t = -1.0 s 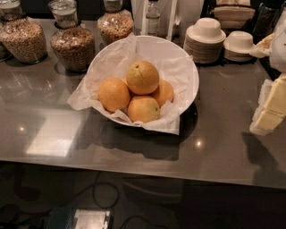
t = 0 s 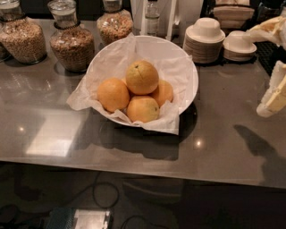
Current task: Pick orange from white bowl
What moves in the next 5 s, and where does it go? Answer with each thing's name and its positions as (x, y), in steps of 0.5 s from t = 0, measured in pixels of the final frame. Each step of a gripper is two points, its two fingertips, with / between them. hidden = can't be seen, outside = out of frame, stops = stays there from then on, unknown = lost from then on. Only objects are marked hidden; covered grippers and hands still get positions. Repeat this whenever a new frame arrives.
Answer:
robot gripper: (261, 112)/(244, 37) (252, 87)/(218, 12) (228, 52)/(196, 0) (202, 33)/(169, 0) (179, 42)/(143, 0) (137, 58)/(99, 0) (117, 79)/(80, 0) (130, 95)/(99, 14) (155, 107)/(141, 38) (156, 109)/(142, 48) (157, 111)/(143, 58)

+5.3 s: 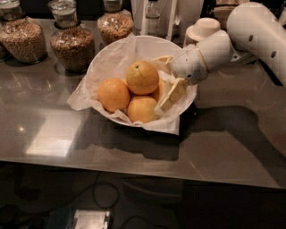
large orange with creased peel: (143, 77) (143, 77) (143, 77) (143, 77) (143, 77) (141, 79) (139, 80) (138, 80) (141, 73) (146, 63) (150, 53)
robot gripper: (158, 112)/(144, 64) (152, 108)/(138, 59) (146, 104)/(131, 55) (145, 106)/(131, 58) (144, 108)/(131, 61) (139, 104)/(130, 65) (135, 98)/(129, 70) (133, 96)/(129, 70) (136, 91)/(131, 62) (140, 83)/(135, 49) (144, 76)/(139, 37)

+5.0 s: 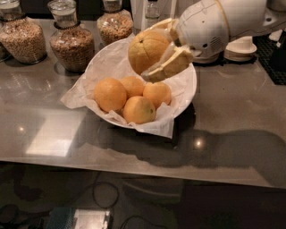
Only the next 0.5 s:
large orange with creased peel: (150, 53) (161, 50)
robot gripper: (144, 76)/(139, 37) (151, 85)/(143, 24)

